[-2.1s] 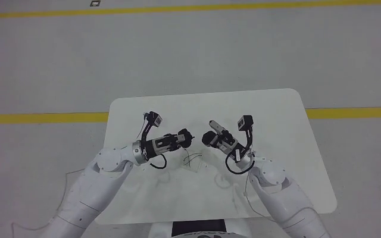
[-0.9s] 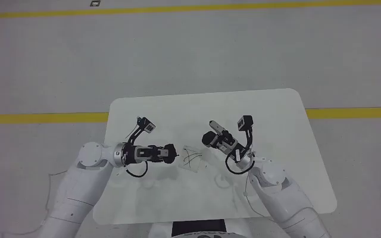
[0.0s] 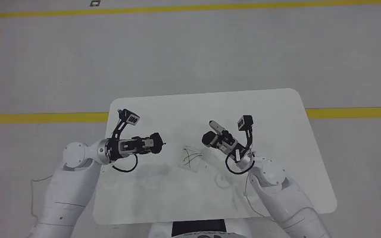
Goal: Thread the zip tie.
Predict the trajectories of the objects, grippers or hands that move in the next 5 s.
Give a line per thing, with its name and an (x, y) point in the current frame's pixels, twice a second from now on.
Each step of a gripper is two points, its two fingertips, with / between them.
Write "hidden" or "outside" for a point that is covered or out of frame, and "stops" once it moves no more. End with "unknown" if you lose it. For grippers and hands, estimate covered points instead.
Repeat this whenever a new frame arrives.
right gripper: (204, 136)/(210, 122) (189, 153)/(179, 145) (188, 155)/(177, 148) (189, 158)/(178, 153) (188, 159)/(174, 160) (188, 159)/(172, 163) (187, 158)/(178, 161) (186, 159)/(183, 160) stops

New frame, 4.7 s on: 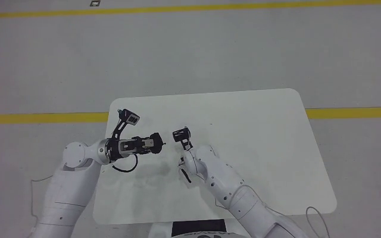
black zip tie: hidden hidden (188, 155) (189, 154) (190, 140) (191, 130) (197, 122) (199, 119) (195, 121) (192, 122) (189, 123)
black zip tie: (161, 144) (161, 144) (161, 144) (161, 144) (161, 144) (161, 144) (162, 140) (166, 138) (170, 137) (173, 137) (176, 137)
left gripper: (162, 143)/(162, 145) (162, 143)/(162, 145) (162, 143)/(162, 145) (162, 143)/(162, 145) (162, 143)/(162, 145) (162, 143)/(162, 145) (163, 139)/(163, 141) (166, 137)/(167, 138) (171, 136)/(171, 138) (174, 136)/(174, 138) (176, 136)/(176, 137)
right gripper: (186, 159)/(185, 159) (186, 159)/(185, 159) (188, 154)/(186, 155) (190, 151)/(189, 151) (192, 139)/(190, 139) (193, 128)/(191, 129) (199, 120)/(197, 121) (200, 118)/(199, 119) (197, 119)/(195, 121) (194, 120)/(193, 122) (192, 121)/(190, 122)

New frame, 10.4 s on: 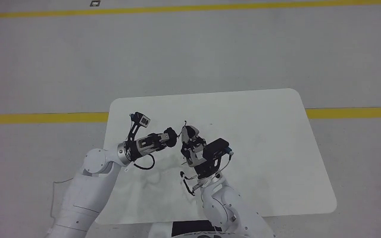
black zip tie: (182, 130) (181, 132) (179, 133) (180, 133) (179, 134) (179, 135) (176, 132) (172, 125) (168, 118) (171, 119) (171, 120)
black zip tie: (176, 137) (176, 137) (176, 137) (176, 137) (176, 137) (176, 137) (173, 134) (170, 130) (166, 126) (168, 127) (169, 127)
left gripper: (176, 136)/(176, 137) (176, 136)/(176, 137) (176, 136)/(176, 137) (176, 136)/(176, 137) (176, 136)/(176, 137) (176, 136)/(176, 137) (173, 133)/(174, 135) (169, 129)/(170, 130) (165, 124)/(166, 126) (167, 125)/(168, 127) (168, 126)/(169, 127)
right gripper: (185, 126)/(183, 127) (183, 127)/(181, 128) (182, 129)/(180, 130) (183, 129)/(181, 130) (182, 130)/(180, 131) (198, 127)/(176, 136) (205, 124)/(174, 139) (205, 122)/(173, 140) (204, 120)/(172, 140) (198, 119)/(169, 143) (188, 123)/(168, 140)

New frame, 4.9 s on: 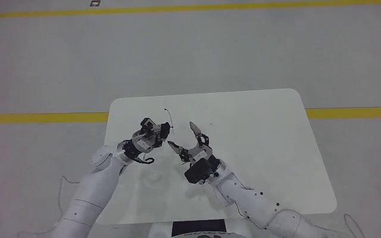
black zip tie: (171, 120) (171, 120) (171, 120) (171, 121) (171, 124) (173, 126) (174, 126) (177, 126) (178, 126) stops
right gripper: (190, 121)/(167, 141) (178, 128)/(171, 136) (175, 129)/(170, 134) (174, 129)/(173, 131) (178, 128)/(177, 129) (182, 127)/(182, 128) (184, 127)/(183, 127) (187, 126)/(186, 127) (189, 126)/(188, 127) stops

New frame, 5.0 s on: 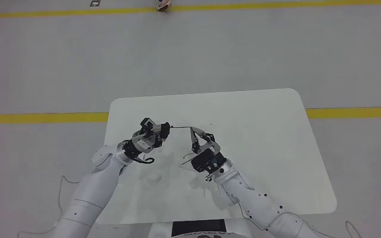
black zip tie: (181, 127) (183, 127) (183, 127) (174, 135) (171, 138) (171, 138) (170, 138) (171, 139) (172, 141) stops
right gripper: (191, 127)/(190, 127) (193, 126)/(192, 127) (193, 127)/(192, 128) (198, 126)/(197, 127) (204, 124)/(192, 132) (212, 123)/(197, 132) (221, 121)/(205, 130) (227, 120)/(212, 128) (227, 119)/(214, 126) stops

